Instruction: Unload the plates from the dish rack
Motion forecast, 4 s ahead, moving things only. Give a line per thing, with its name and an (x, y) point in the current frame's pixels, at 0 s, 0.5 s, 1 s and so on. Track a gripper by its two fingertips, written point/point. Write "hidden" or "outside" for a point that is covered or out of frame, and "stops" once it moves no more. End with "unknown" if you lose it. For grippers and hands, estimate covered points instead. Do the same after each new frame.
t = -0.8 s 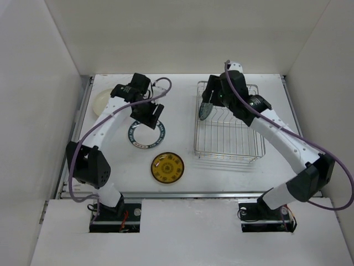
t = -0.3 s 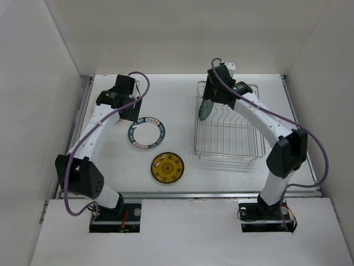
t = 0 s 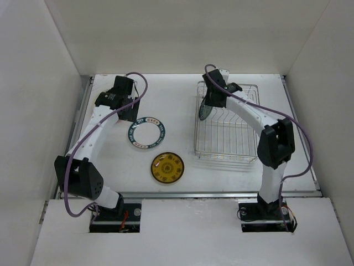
teal patterned plate: (206, 109) (212, 101) (190, 101) (171, 143) (168, 162) (167, 167) stops
robot's left gripper: (112, 115)/(129, 119) (113, 115)/(130, 119) (111, 116)/(128, 119) (104, 116)/(122, 118) (101, 117)/(119, 118) (101, 117)/(119, 118) (93, 117)/(115, 118) (52, 134)/(75, 124) (48, 143)/(69, 131)
robot's right gripper: (211, 103)/(216, 104) (218, 102)/(219, 102) (213, 84)/(214, 84) (174, 144)/(175, 144) (172, 155)/(174, 153) (169, 158)/(173, 153) (172, 129)/(183, 121) (244, 101)/(263, 109) (262, 104)/(280, 117)

